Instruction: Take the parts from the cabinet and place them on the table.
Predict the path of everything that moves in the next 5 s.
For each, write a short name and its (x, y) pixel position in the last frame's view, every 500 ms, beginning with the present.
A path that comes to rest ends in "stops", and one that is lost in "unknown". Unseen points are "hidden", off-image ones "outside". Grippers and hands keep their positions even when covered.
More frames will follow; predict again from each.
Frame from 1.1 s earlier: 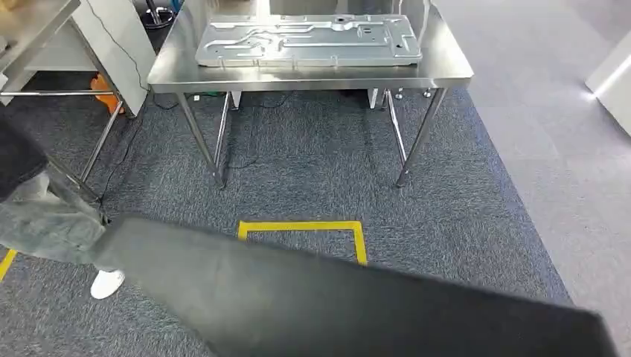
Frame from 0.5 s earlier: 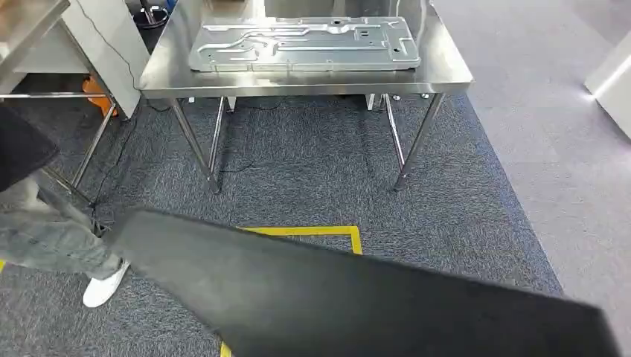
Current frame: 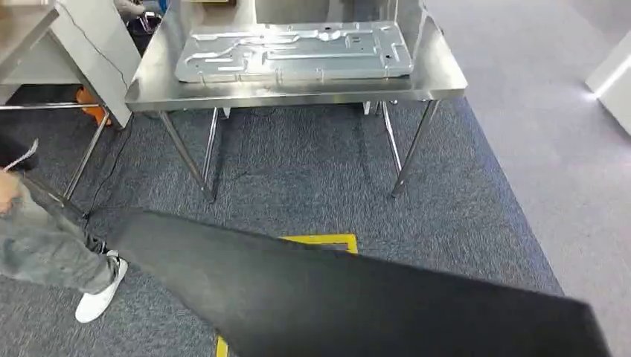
black plastic panel: (377, 313) (379, 311) (381, 310) (379, 314) (383, 314) (384, 312) (385, 310) (432, 71) (409, 8) (365, 77) (320, 146)
robot's right hand: (378, 346) (378, 347) (379, 348) (379, 352) (382, 351) (382, 351) (385, 343) (463, 172) (462, 32) (411, 62) (328, 134)

